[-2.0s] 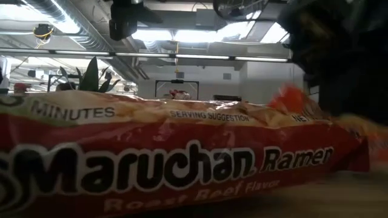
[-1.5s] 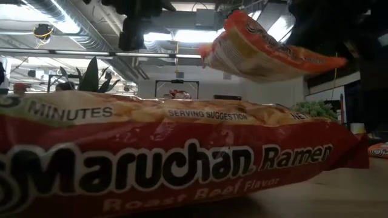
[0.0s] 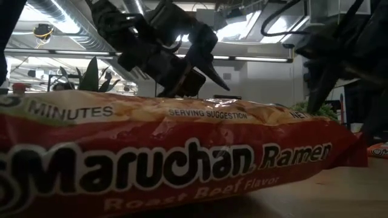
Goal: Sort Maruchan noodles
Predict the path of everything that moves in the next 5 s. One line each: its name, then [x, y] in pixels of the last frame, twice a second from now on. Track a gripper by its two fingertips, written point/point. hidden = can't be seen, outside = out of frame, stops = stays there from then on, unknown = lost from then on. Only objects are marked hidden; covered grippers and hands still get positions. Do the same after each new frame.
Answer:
orange ramen packet: hidden hidden hidden hidden hidden hidden [236, 82] [243, 71] [244, 59] [252, 32] [253, 24]
robot's left gripper: [210, 114]/[228, 85] [213, 126]/[232, 99] [214, 128]/[232, 101] [214, 125]/[232, 97] [212, 122]/[230, 93] [209, 122]/[227, 92] [228, 88]/[242, 52] [229, 82]/[241, 51] [229, 80]/[238, 58] [246, 39]/[246, 25] [247, 33]/[246, 21]
robot's right gripper: [308, 111]/[357, 135] [276, 128]/[319, 158] [270, 132]/[293, 149] [271, 136]/[273, 137] [261, 121]/[261, 121] [248, 82]/[248, 82] [244, 72]/[245, 72] [239, 67]/[253, 79] [268, 43]/[287, 62] [331, 15]/[353, 36] [340, 20]/[362, 39]

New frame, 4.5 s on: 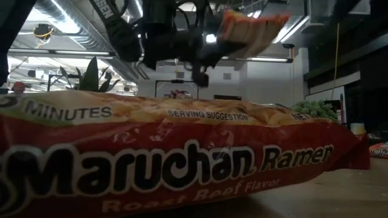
orange ramen packet: [252, 32] [253, 24] [228, 68] [230, 81] [231, 94] [232, 101] [232, 102] hidden hidden hidden hidden
robot's left gripper: [246, 39]/[246, 25] [247, 33]/[246, 21] [225, 71]/[229, 63] [229, 85]/[233, 78] [226, 100]/[231, 94] [224, 110]/[229, 106] [225, 111]/[230, 106] [218, 103]/[225, 98] [221, 61]/[223, 45] [225, 8]/outside [211, 2]/outside
robot's right gripper: [331, 15]/[353, 36] [340, 20]/[362, 39] [341, 22]/[363, 41] [345, 22]/[368, 41] [341, 24]/[363, 41] [342, 26]/[364, 43] [342, 26]/[364, 43] [342, 26]/[363, 43] [377, 45]/outside outside [316, 111]/[343, 126]

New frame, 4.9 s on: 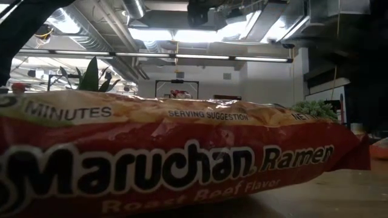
robot's left gripper: [215, 1]/outside outside outside outside outside outside outside outside outside outside outside
robot's right gripper: [365, 127]/outside [359, 102]/[386, 101] outside [286, 110]/[307, 121] [319, 107]/[349, 118] [282, 129]/[326, 157] [279, 129]/[303, 147] [273, 97]/[300, 126] [259, 114]/[293, 145] [257, 128]/[288, 156] [265, 137]/[273, 145]

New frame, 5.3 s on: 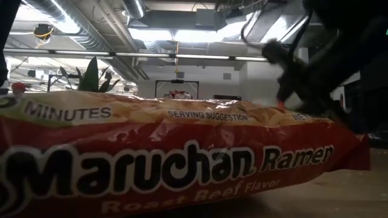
orange ramen packet: [285, 118] [229, 10] [233, 4] [232, 2] [228, 4] [223, 9] [219, 9] [221, 13] [229, 30] [227, 33] [225, 37]
robot's left gripper: outside outside outside [205, 14]/outside [212, 23]/outside [219, 22]/outside [219, 26]/outside [219, 24]/[220, 5] [219, 23]/[220, 9] [219, 21]/[219, 16] [218, 23]/[219, 19]
robot's right gripper: [262, 117]/[267, 121] [239, 13]/[240, 16] outside outside/[238, 2] [235, 2]/[237, 5] [233, 7]/[235, 10] [225, 8]/[227, 11] [224, 4]/[228, 13] outside/[233, 10] outside/[244, 12] outside/[275, 12]

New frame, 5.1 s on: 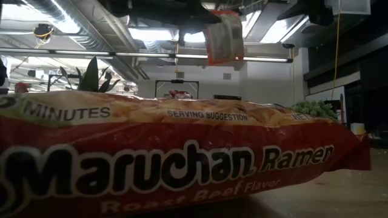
orange ramen packet: [224, 38] [236, 64] [249, 90] [253, 98] [256, 101] [259, 105] [260, 105] [264, 110] stops
robot's left gripper: [219, 24]/[220, 21] [240, 58]/[241, 58] [249, 83]/[251, 84] [246, 84]/[248, 85] [253, 96]/[255, 97] [266, 94]/[271, 94] [255, 73]/[259, 70] [256, 101]/[256, 101] [246, 86]/[247, 86] [232, 41]/[232, 41] [225, 41]/[225, 41]
robot's right gripper: outside/[277, 14] outside/[289, 18] [294, 3]/[302, 21] [293, 3]/[301, 21] [293, 2]/[301, 21] [293, 2]/[302, 21] [292, 3]/[301, 21] [289, 5]/[298, 22] [275, 58]/[290, 65] [262, 96]/[271, 100] [272, 111]/[273, 111]

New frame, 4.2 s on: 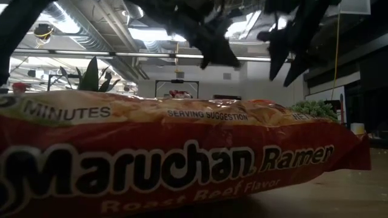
red roast beef ramen packet: [176, 151] [176, 151] [176, 151] [176, 151] [176, 151] [176, 151] [176, 151] [176, 151] [176, 151] [187, 133] [191, 126]
robot's left gripper: [240, 66]/[240, 66] [227, 37]/[228, 37] [225, 41]/[225, 41] [222, 46]/[222, 46] [222, 46]/[222, 46] [219, 44]/[219, 44] [132, 45]/[132, 44] [147, 86]/[148, 74] [141, 131]/[149, 120] [154, 153]/[162, 135] [161, 144]/[163, 139]
robot's right gripper: [271, 78]/[285, 83] [265, 103]/[268, 104] [274, 115]/[274, 115] [260, 98]/[260, 98] [265, 127]/[265, 127] [253, 111]/[253, 111] [263, 51]/[264, 52] [265, 37]/[276, 49] [268, 52]/[279, 63] [268, 52]/[280, 64] [265, 52]/[276, 63]

